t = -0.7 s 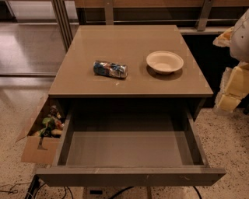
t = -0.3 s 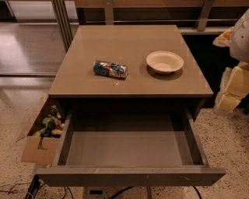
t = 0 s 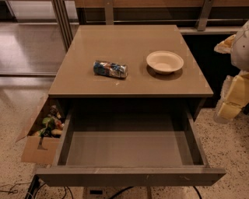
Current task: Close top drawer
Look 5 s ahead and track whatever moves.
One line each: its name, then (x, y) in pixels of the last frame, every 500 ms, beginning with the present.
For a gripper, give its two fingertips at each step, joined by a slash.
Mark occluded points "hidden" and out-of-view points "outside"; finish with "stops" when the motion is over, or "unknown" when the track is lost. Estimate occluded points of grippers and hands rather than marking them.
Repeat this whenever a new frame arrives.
robot gripper with yellow fingers: (215, 49)/(218, 120) (207, 74)/(204, 139) (197, 106)/(193, 143) (188, 132)/(187, 140) (188, 136)/(188, 140) (191, 152)/(191, 156) (187, 171)/(187, 175) (177, 190)/(178, 194) (173, 197)/(174, 197) (172, 196)/(174, 197) (172, 182)/(171, 197)

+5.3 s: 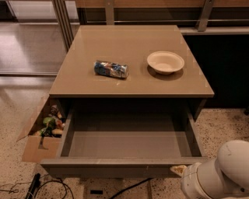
gray top drawer: (130, 135) (130, 130) (131, 124) (130, 124) (130, 121) (130, 117) (130, 112) (130, 111) (130, 108) (130, 105) (130, 103)
robot gripper with yellow fingers: (171, 169)/(168, 197) (165, 162)/(162, 197) (159, 166)/(157, 185) (162, 157)/(159, 196) (162, 150)/(159, 197) (158, 146)/(155, 188) (150, 145)/(147, 168) (141, 136)/(138, 163) (145, 129)/(142, 176) (145, 125)/(141, 171) (143, 122)/(139, 165)

